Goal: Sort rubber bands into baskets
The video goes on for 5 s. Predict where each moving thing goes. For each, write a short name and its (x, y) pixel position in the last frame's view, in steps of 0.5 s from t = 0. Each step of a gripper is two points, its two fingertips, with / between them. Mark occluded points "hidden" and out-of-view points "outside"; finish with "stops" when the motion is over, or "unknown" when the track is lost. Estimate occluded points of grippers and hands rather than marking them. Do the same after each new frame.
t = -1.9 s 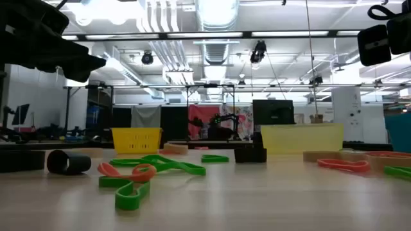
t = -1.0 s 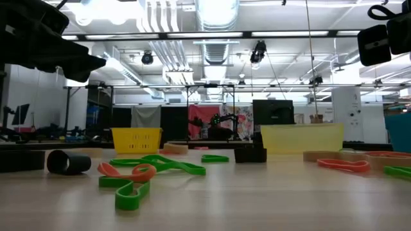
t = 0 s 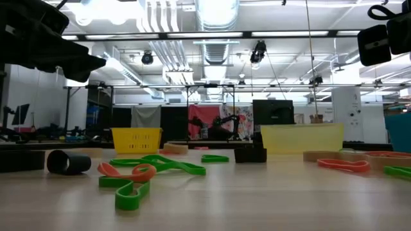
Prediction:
robot's left gripper: (104, 64)/(88, 55) (104, 64)/(88, 55) (104, 64)/(88, 55) (104, 64)/(88, 55) (104, 64)/(88, 55) (104, 63)/(88, 57) (106, 54)/(90, 42) outside (118, 30)/(113, 15) (125, 74)/(127, 62) (124, 79)/(127, 75)
robot's right gripper: outside outside outside outside outside outside outside outside/(323, 11) outside/(287, 1) outside/(263, 16) (264, 30)/(259, 45)

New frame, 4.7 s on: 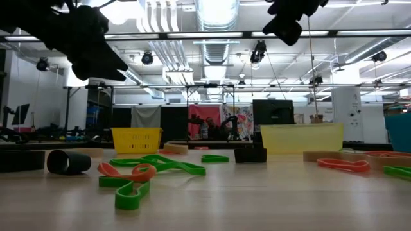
wide tan rubber band: (175, 149) (175, 149) (175, 149) (175, 149) (175, 149) (175, 149) (175, 149) (179, 145) (188, 134) (216, 106) (257, 96)
robot's left gripper: (125, 80)/(127, 71) (126, 77)/(124, 76) (132, 71)/(128, 68) (124, 73)/(124, 72) (121, 68)/(120, 67) (120, 66)/(121, 66) (120, 67)/(121, 66) (120, 67)/(121, 66) (121, 66)/(122, 66) (130, 60)/(132, 58) (141, 51)/(143, 49)
robot's right gripper: (269, 13)/(264, 29) (255, 40)/(250, 53) (237, 61)/(232, 73) (219, 105)/(217, 112) (181, 116)/(182, 114) (176, 128)/(180, 127) (176, 145)/(180, 143) (184, 148)/(185, 147) (193, 128)/(193, 128) (208, 75)/(208, 75) (258, 58)/(258, 58)

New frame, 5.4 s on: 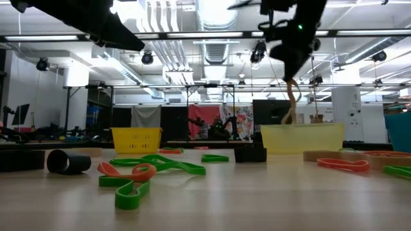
wide tan rubber band: (292, 103) (292, 112) (293, 119) hidden hidden hidden hidden hidden hidden hidden hidden
robot's left gripper: (141, 49)/(144, 47) (145, 48)/(148, 45) (147, 52)/(150, 50) (147, 50)/(150, 48) (147, 51)/(150, 49) (148, 55)/(151, 54) (155, 59)/(158, 58) (158, 59)/(157, 55) (163, 52)/(160, 43) (208, 71)/(207, 66) (241, 118)/(247, 119)
robot's right gripper: (290, 81)/(290, 81) (301, 100)/(301, 100) (281, 99)/(281, 99) (287, 110)/(289, 109) (284, 111)/(291, 109) (255, 94)/(261, 96) (262, 86)/(264, 91) (274, 89)/(273, 94) (292, 91)/(290, 97) (348, 95)/(341, 101) (355, 79)/(347, 89)

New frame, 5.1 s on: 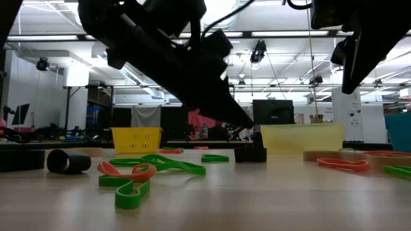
wide black rubber band: (250, 155) (250, 154) (249, 152) (228, 138) (176, 106) (144, 111) (135, 119) (133, 141) (133, 146) stops
robot's left gripper: (241, 125)/(248, 127) (241, 149)/(250, 154) (244, 153)/(246, 155) (243, 129)/(243, 129) (175, 101)/(175, 101) (131, 115)/(131, 115) (132, 116)/(133, 116) (133, 114)/(137, 114) (149, 93)/(153, 93) (145, 54)/(143, 49) (137, 43)/(133, 38)
robot's right gripper: (354, 79)/(346, 89) (351, 79)/(344, 89) (350, 79)/(343, 89) (343, 80)/(337, 88) (316, 79)/(314, 83) (307, 76)/(307, 80) (307, 75)/(307, 79) (307, 75)/(306, 79) (310, 73)/(314, 81) (303, 78)/(310, 87) (333, 104)/(340, 105)

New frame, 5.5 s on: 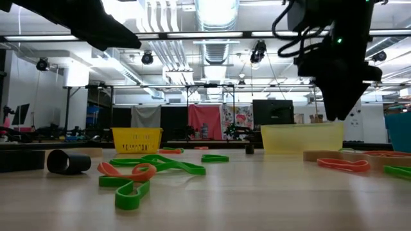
thin light green rubber band: (345, 151) (345, 151) (345, 151) (345, 151) (343, 152) (333, 149) (314, 89) hidden hidden hidden hidden
robot's right gripper: (332, 120)/(340, 118) (331, 132)/(339, 128) (336, 143)/(345, 139) (334, 153)/(342, 149) (334, 155)/(338, 153) (328, 145)/(328, 145) (343, 71)/(343, 71) outside outside outside (298, 58)/(296, 65)

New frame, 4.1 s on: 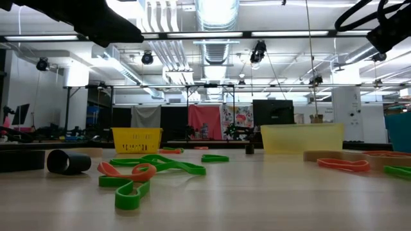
wide black rubber band: (69, 162) (69, 162) (69, 162) (69, 162) (69, 162) (69, 162) (69, 162) (70, 150) (84, 123) (129, 88) (138, 106)
robot's left gripper: (142, 39)/(140, 35) (142, 39)/(140, 35) (142, 44)/(138, 38) (105, 73)/(92, 63) (87, 105)/(58, 92) (89, 136)/(53, 137) (85, 152)/(51, 156) (70, 158)/(63, 159) (92, 117)/(91, 117) (136, 85)/(136, 85) (140, 110)/(140, 110)
robot's right gripper: outside outside (277, 42)/(275, 49) (252, 22)/(250, 27) (251, 29)/(249, 33) (248, 58)/(248, 59) (248, 64)/(248, 65) stops

